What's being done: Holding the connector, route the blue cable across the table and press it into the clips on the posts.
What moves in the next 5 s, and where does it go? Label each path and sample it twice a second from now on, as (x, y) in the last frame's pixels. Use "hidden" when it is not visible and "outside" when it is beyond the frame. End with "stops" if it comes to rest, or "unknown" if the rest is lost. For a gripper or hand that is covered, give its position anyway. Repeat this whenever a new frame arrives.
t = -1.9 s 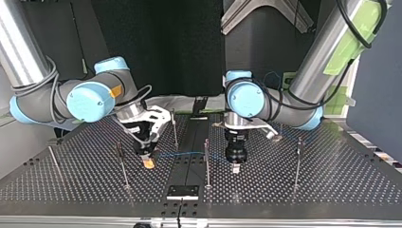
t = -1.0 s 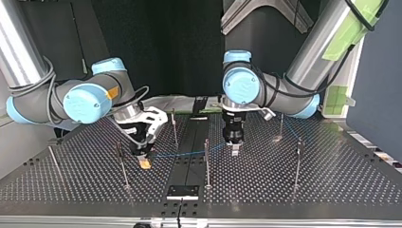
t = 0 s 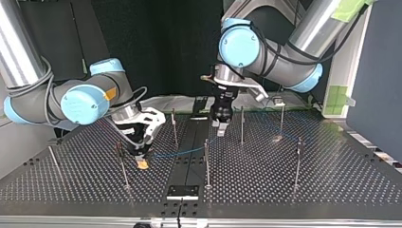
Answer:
robot's left gripper: (219, 130) (213, 126) (192, 124) (190, 135) (186, 146) (182, 154) (185, 168) (187, 162) (188, 161) (188, 151) (192, 140)
robot's right gripper: (147, 159) (144, 159) (144, 159) (144, 159) (144, 159) (144, 159) (145, 159) (144, 159) (145, 159) (146, 158) (149, 142)

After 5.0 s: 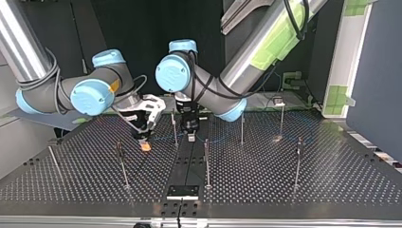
blue cable with connector: (235, 122) (234, 121) (233, 120) (232, 119) (232, 119) (231, 120) (231, 120) (231, 121) (230, 121) (228, 123) (227, 125)
robot's left gripper: (192, 140) (193, 132) (194, 124) (195, 106) (194, 111) (190, 112) (190, 112) (188, 112) (189, 115) (190, 127) (185, 135)
robot's right gripper: (149, 142) (152, 124) (154, 110) (154, 111) (153, 109) (150, 110) (150, 113) (150, 112) (146, 116) (137, 121) (134, 122)

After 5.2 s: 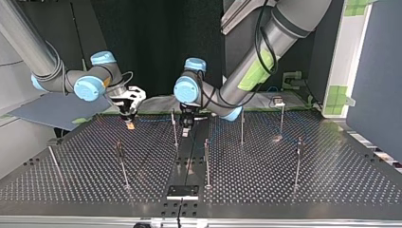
robot's left gripper: (186, 132) (188, 122) (179, 110) (166, 95) (154, 97) (155, 106) (156, 110) (153, 122) (154, 119) (153, 119) (151, 120)
robot's right gripper: (134, 122) (135, 122) (135, 120) (126, 123) (118, 122) (112, 123) stops

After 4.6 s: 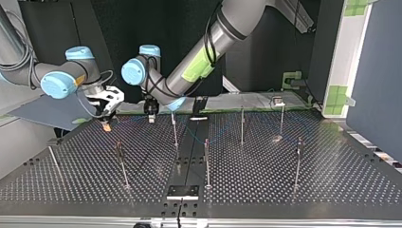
robot's left gripper: (152, 120) (151, 120) (144, 126) (136, 126) (134, 125) (135, 128) (138, 136) (140, 152) (144, 158) (144, 157) (147, 150)
robot's right gripper: (112, 124) (110, 126) (96, 136) (92, 138) (90, 142) (84, 149) (85, 150) (88, 151) (90, 152) stops

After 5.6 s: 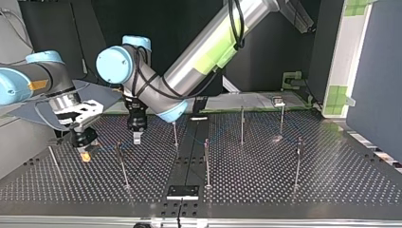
robot's left gripper: (138, 138) (137, 142) (147, 146) (151, 141) (157, 123) (165, 112) (173, 103) (185, 95) (194, 85) (201, 75) (211, 64)

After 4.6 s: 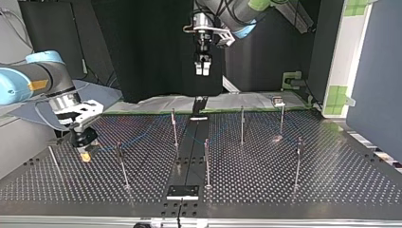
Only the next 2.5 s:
robot's left gripper: (203, 74) (213, 61) (216, 57) stops

